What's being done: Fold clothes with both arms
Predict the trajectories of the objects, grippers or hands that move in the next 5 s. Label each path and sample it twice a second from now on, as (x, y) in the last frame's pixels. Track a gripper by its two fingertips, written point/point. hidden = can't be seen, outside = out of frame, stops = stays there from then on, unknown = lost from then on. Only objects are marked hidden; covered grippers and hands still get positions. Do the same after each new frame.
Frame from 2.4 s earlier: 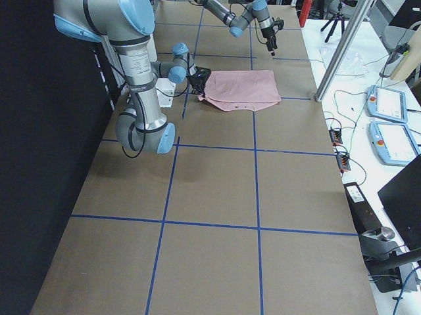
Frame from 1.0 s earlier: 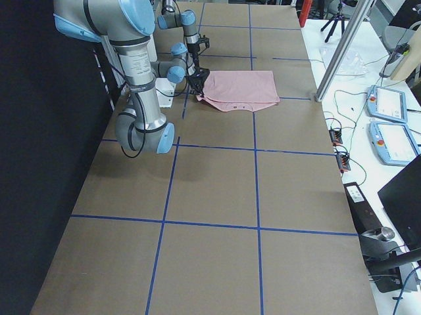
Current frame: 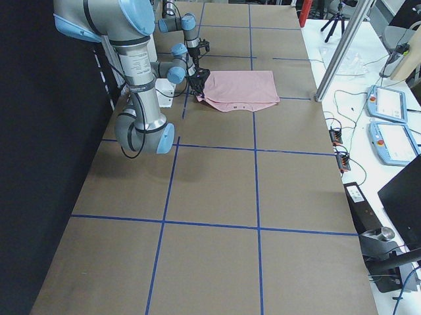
pink shirt: (240, 90) (240, 90) (240, 90) (239, 90) (226, 89) (222, 89) (223, 90) (224, 92) stops
robot's left gripper: (199, 72)/(199, 76) (199, 74)/(199, 76) (199, 75)/(199, 75) (198, 73)/(198, 74) (192, 59)/(192, 59) (189, 49)/(189, 49) (207, 52)/(207, 52) (224, 57)/(224, 58) (252, 61)/(251, 64) (263, 51)/(261, 59) (261, 40)/(257, 47)
robot's right gripper: (204, 97)/(203, 98) (204, 97)/(203, 98) (204, 98)/(203, 98) (204, 98)/(203, 98) (197, 84)/(197, 84) (190, 80)/(190, 80) (204, 83)/(204, 83) (221, 88)/(221, 89) (252, 94)/(250, 99) (268, 91)/(266, 102) (270, 93)/(271, 104)

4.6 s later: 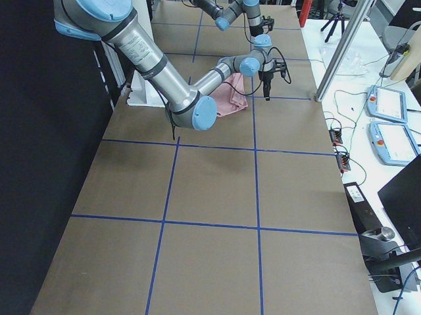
robot's left gripper: (262, 50)/(260, 58) (261, 33)/(256, 40) (266, 0)/(259, 8) outside outside outside stops
robot's right gripper: (269, 90)/(267, 101) (270, 97)/(272, 109) (268, 134)/(275, 149) (239, 187)/(243, 208) (212, 209)/(211, 233) (215, 206)/(213, 229) (216, 204)/(215, 228) stops

